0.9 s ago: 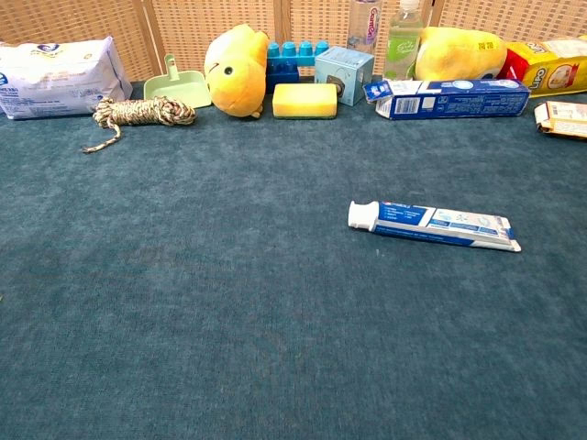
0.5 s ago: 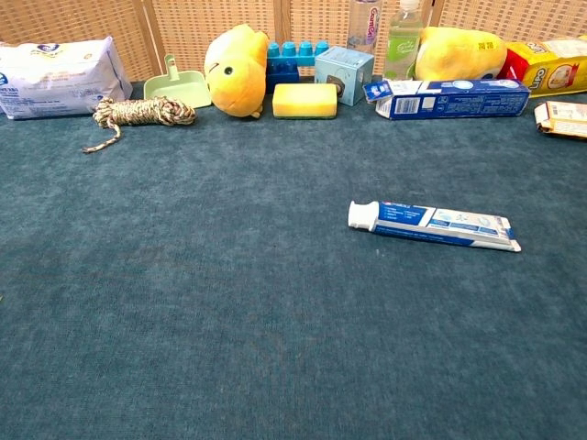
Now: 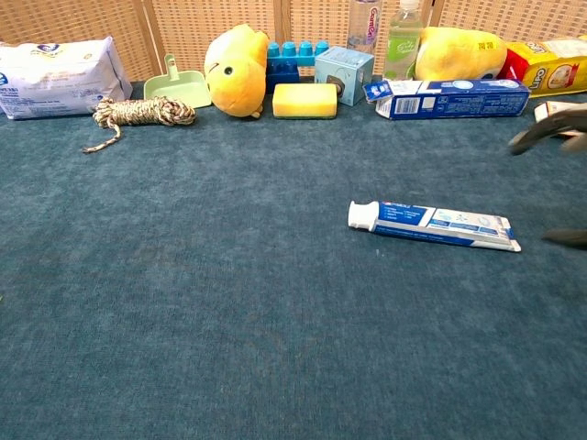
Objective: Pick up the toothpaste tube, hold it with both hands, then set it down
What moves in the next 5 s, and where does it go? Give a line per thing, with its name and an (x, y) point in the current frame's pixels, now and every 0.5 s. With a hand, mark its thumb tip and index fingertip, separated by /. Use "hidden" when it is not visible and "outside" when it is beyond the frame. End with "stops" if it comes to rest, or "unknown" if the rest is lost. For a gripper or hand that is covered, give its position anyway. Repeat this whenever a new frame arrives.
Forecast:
blue and white toothpaste tube: (433, 225) (433, 225) (433, 225) (432, 224) (427, 215) (427, 203) (421, 189) (392, 200) (337, 201) (332, 191) (339, 183)
left robot hand: outside outside outside outside outside outside (0, 99)/(45, 50) (59, 128)/(109, 77) (176, 176)/(214, 140) (202, 186)/(234, 156) (202, 186)/(227, 159)
right robot hand: (543, 236)/(512, 152) (450, 258)/(427, 191) (445, 247)/(425, 195) (442, 239)/(426, 199) (435, 229)/(426, 196) (431, 215)/(426, 186) (425, 198)/(420, 172) (400, 208)/(393, 182) (347, 209)/(347, 181) (340, 198)/(346, 174) (350, 185)/(353, 166)

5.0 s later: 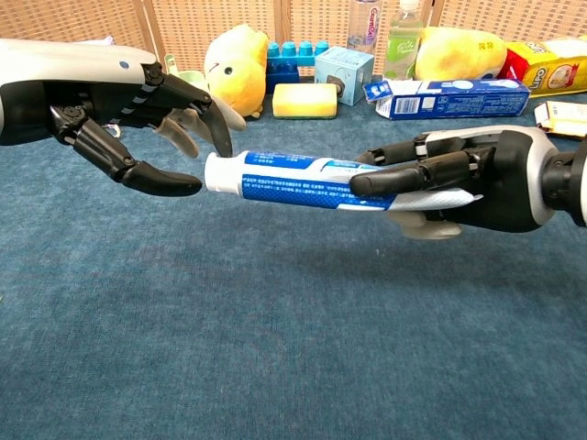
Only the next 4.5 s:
blue and white toothpaste tube: (339, 183) (346, 180) (356, 166) (359, 152) (396, 148) (443, 156) (468, 172) (442, 172) (431, 172) (431, 172)
left robot hand: (202, 186)/(227, 159) (204, 190)/(228, 164) (197, 192)/(217, 168) (197, 181)/(223, 153) (81, 134)/(122, 96) outside outside outside outside outside
right robot hand: (350, 185)/(353, 166) (359, 173)/(363, 158) (369, 154)/(377, 147) (371, 141)/(383, 136) (405, 138)/(413, 129) (450, 144)/(454, 132) (498, 148)/(490, 138) (543, 142)/(526, 106) outside outside

